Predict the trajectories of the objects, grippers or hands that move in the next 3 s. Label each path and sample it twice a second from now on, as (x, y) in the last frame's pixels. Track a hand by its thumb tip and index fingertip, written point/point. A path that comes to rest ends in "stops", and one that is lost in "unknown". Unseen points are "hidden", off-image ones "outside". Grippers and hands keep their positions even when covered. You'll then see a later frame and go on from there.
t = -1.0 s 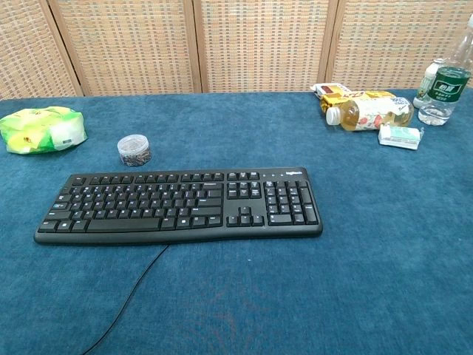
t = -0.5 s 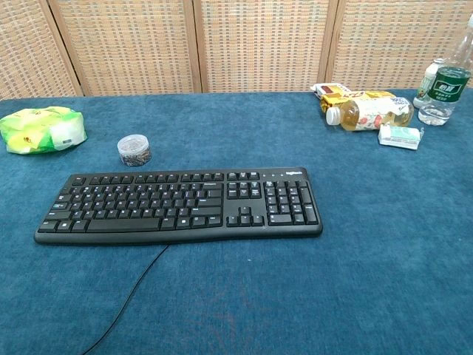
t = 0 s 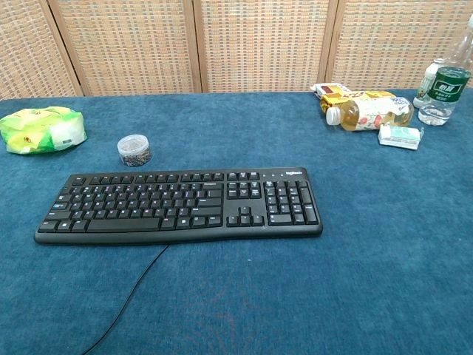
five-fingered robot hand: outside (28, 177)/(67, 162) (67, 187)/(98, 175) (67, 189)/(98, 178) (72, 188)/(102, 175) (45, 134)/(72, 104) outside

